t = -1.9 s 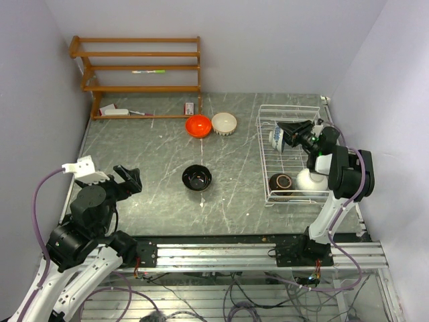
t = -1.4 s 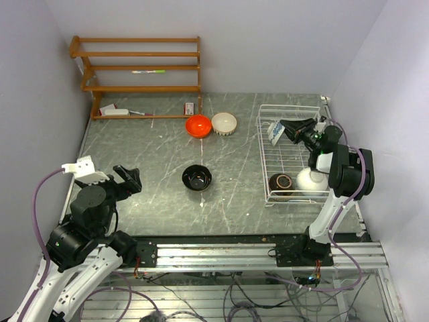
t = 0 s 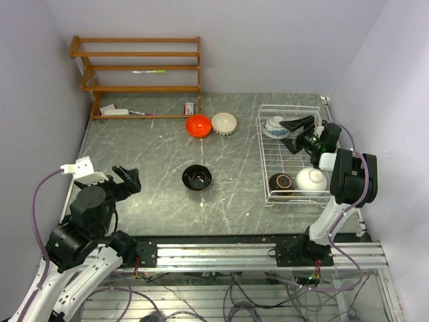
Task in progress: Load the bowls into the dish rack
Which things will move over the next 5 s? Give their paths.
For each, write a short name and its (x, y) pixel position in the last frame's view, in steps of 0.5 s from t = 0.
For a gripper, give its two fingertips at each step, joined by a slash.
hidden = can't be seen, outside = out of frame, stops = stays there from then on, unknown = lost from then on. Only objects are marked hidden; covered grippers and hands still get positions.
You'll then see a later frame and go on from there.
blue and white floral bowl: (276, 127) (278, 130) (280, 133) (280, 133) (292, 138) (306, 144) (308, 144) (306, 148) (305, 154) (304, 160) (304, 161)
robot's right gripper: (281, 122)/(281, 139) (282, 126)/(288, 142) (284, 115)/(300, 128) (273, 120)/(295, 126) (281, 127)/(303, 133) (302, 142)/(323, 153) (297, 118)/(318, 128) (294, 119)/(314, 129) (296, 132)/(316, 143) (304, 141)/(324, 155) (282, 129)/(303, 139)

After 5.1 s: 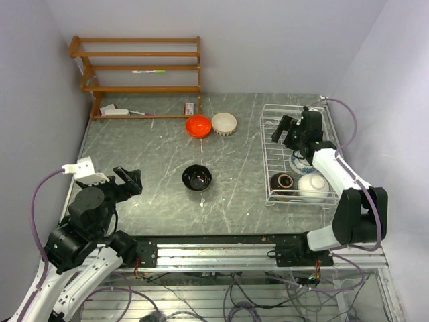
cream bowl with dark stripes: (224, 124) (224, 124) (224, 124) (224, 124) (224, 124) hidden hidden (231, 125) (251, 120) (274, 127) (279, 136)
robot's right gripper: (274, 136)/(294, 144) (276, 146)/(297, 155) (278, 146)/(300, 155) (231, 123)/(254, 123) (212, 125)/(229, 117) (216, 133)/(224, 129) (218, 133)/(221, 131) (217, 130)/(219, 130) (247, 112)/(247, 112) (273, 118)/(273, 118) (279, 130)/(279, 131)

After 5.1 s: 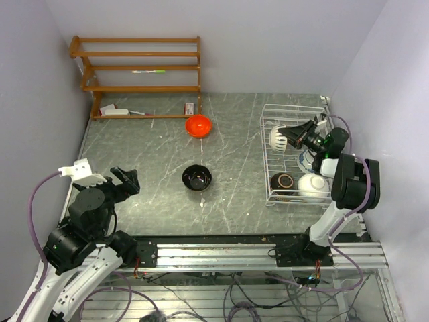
cream bowl with dark stripes: (278, 138) (280, 134) (281, 136) (282, 136) (282, 136) (282, 136) (283, 137) (283, 136) (277, 133) (275, 133) (273, 131)
robot's right gripper: (279, 129)/(279, 130) (281, 123)/(280, 125) (281, 121)/(280, 123) (286, 105)/(292, 113) (269, 125)/(283, 130) (267, 128)/(278, 131) (269, 130)/(276, 131) (271, 131)/(273, 131) (267, 125)/(268, 126) (272, 124)/(273, 125) (273, 123)/(273, 124)

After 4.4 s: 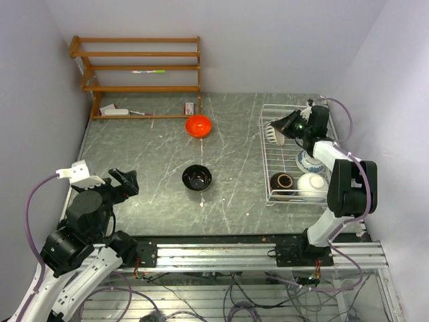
robot's right gripper: (272, 124)/(272, 125) (273, 123)/(273, 124) (283, 124)/(283, 125) (288, 125)/(288, 125) (277, 119)/(276, 120) (280, 120)/(280, 120) (287, 125)/(287, 126) (287, 126)/(288, 133) (290, 119)/(294, 130) (270, 111)/(284, 118) (272, 121)/(289, 125)

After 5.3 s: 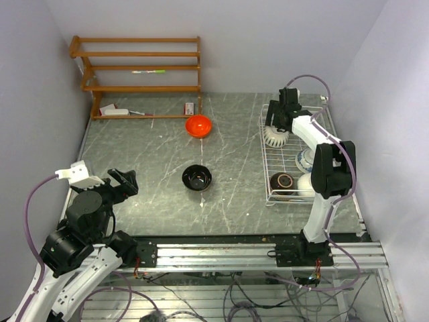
cream bowl with dark stripes: (276, 135) (279, 147) (282, 157) (283, 161) stops
tan bowl with black interior: (197, 178) (197, 178) (197, 178) (197, 178) (197, 178) (197, 178) hidden hidden (259, 122) (267, 127) (274, 129)
robot's right gripper: (270, 123)/(287, 126) (274, 132)/(291, 136) (276, 144)/(294, 148) (279, 148)/(298, 153) (240, 144)/(260, 141) (186, 185)/(199, 173) (187, 188)/(191, 183) (188, 181)/(189, 180) (229, 128)/(230, 128) (269, 125)/(270, 126) (274, 126)/(275, 126)

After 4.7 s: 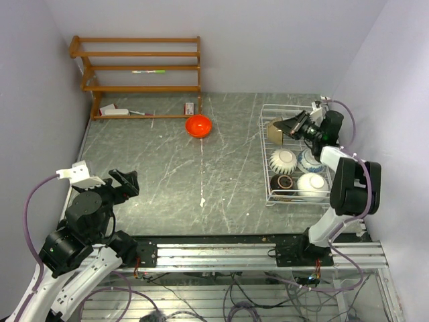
tan bowl with black interior: (275, 131) (274, 126) (277, 125) (283, 124) (277, 124) (279, 123) (286, 125) (280, 126) (273, 126) (273, 133) (275, 136)
robot's right gripper: (275, 124)/(275, 125) (275, 118)/(275, 119) (279, 119)/(279, 121) (285, 118)/(285, 119) (276, 116)/(276, 117) (281, 117)/(280, 120) (286, 120)/(286, 123) (275, 114)/(274, 116) (281, 116)/(280, 119) (283, 121)/(283, 130) (287, 123)/(291, 135)

